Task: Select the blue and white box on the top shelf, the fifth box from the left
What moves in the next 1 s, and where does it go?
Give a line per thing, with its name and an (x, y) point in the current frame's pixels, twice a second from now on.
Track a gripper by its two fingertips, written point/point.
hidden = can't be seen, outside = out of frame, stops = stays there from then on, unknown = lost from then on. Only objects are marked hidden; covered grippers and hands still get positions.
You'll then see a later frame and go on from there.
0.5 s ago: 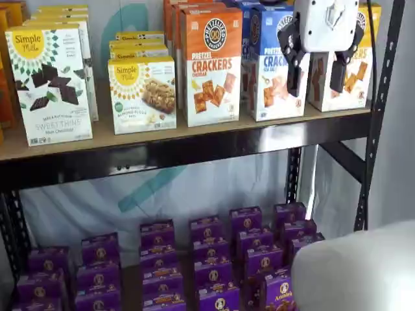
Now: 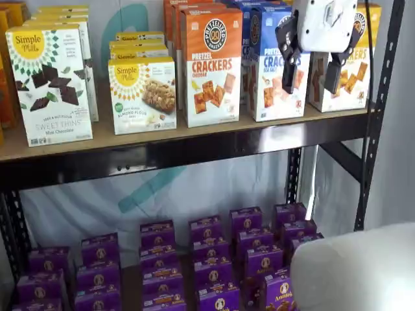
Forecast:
robot gripper: (287, 93)/(331, 93) (280, 75)/(322, 71) (270, 52)/(309, 49)

